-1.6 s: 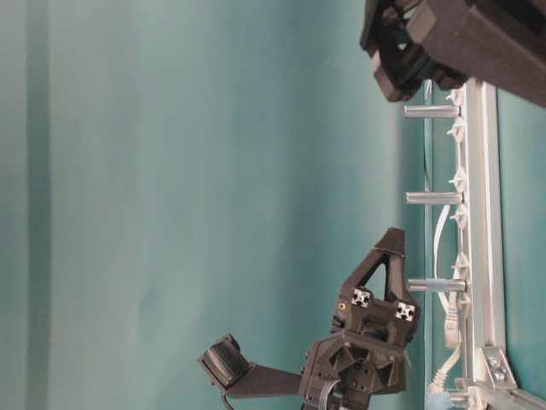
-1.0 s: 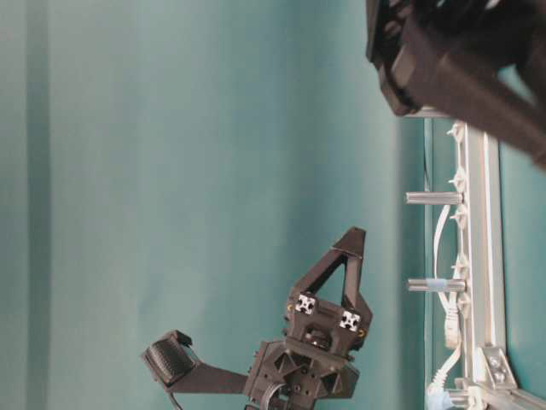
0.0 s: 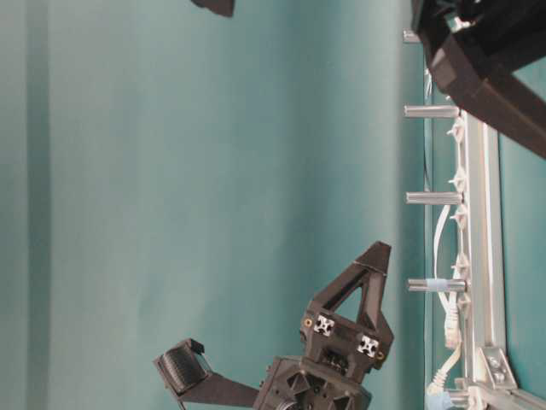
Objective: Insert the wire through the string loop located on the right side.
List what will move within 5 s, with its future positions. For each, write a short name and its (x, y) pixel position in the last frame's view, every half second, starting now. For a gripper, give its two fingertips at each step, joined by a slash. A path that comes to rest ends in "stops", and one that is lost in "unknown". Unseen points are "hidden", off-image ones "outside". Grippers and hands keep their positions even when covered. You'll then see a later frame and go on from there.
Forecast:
left gripper: (386, 244)/(384, 243) (397, 253)/(396, 252) (407, 260)/(405, 259) (410, 263)/(409, 261) (411, 263)/(409, 261) (412, 263)/(410, 261) (415, 262)/(413, 261) (423, 263)/(421, 262) (432, 265)/(430, 263) (438, 266)/(437, 265) (442, 268)/(440, 266)

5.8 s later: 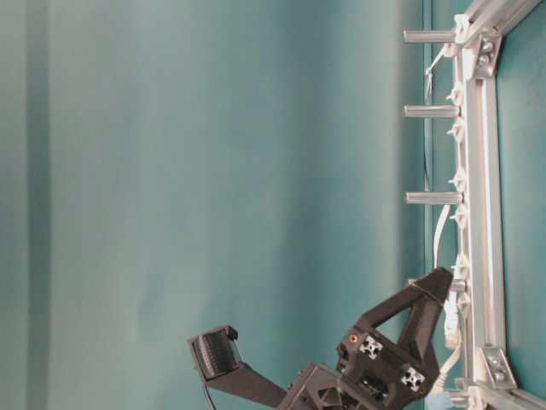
left gripper: (448, 271)/(446, 269) (447, 270)/(446, 268) (445, 267)/(444, 266) (445, 267)/(443, 265) (440, 263)/(438, 261) (433, 257)/(432, 255) (431, 251)/(429, 249) (437, 249)/(435, 247) (447, 248)/(444, 246) (484, 265)/(475, 255) (535, 294)/(518, 271)

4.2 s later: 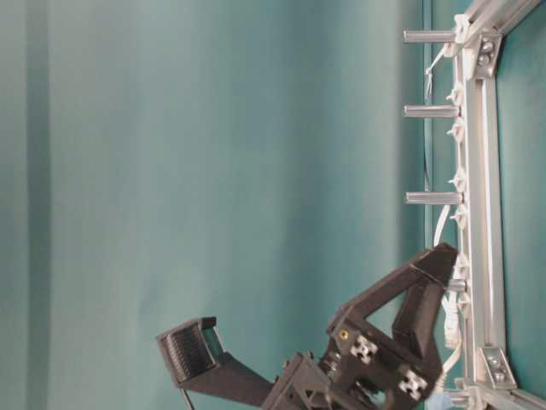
left gripper: (454, 248)/(449, 245) (504, 277)/(492, 261) (544, 287)/(531, 263) (544, 239)/(543, 224) outside outside outside outside outside outside outside

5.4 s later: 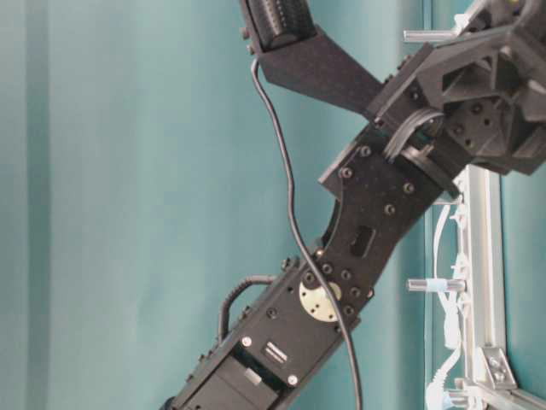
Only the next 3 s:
left gripper: outside outside (544, 195)/(544, 180) (544, 333)/(544, 318) outside outside outside

